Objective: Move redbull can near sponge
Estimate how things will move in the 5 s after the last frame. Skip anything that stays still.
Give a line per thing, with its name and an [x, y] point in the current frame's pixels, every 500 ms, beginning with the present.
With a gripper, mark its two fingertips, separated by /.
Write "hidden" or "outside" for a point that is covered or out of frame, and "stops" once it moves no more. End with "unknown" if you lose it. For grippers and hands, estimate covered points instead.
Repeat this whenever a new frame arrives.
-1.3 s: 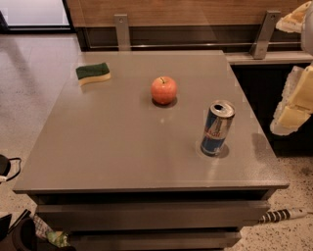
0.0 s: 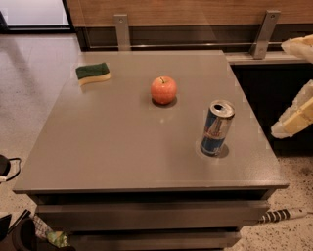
Red Bull can: [217, 128] [217, 128] [217, 128] [217, 128] [217, 128] [217, 128] [217, 128] [217, 128] [217, 128] [216, 129] [218, 103]
robot gripper: [274, 132]/[283, 46] [257, 138]/[270, 55] [240, 144]/[257, 63] [229, 148]/[248, 68] [226, 151]/[246, 78] [222, 155]/[241, 90] [213, 151]/[231, 98] [208, 135]/[223, 107] [205, 130]/[219, 110] [204, 131]/[217, 111] [207, 104]/[219, 83]

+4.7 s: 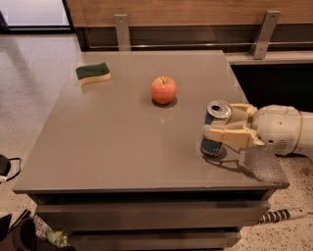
Red Bull can: [215, 129] [220, 90] [209, 54] [191, 21] [171, 13] [152, 18] [133, 23] [127, 36] [122, 50] [123, 58] [123, 59]
robot gripper: [204, 131]/[217, 111] [208, 90]/[220, 70] [197, 51]/[209, 37] [178, 13]/[189, 9] [158, 3]/[170, 2] [138, 8]/[150, 4] [119, 13]/[130, 6] [114, 29]/[125, 22] [110, 45]/[121, 37] [111, 55]/[122, 47] [111, 55]/[122, 47]

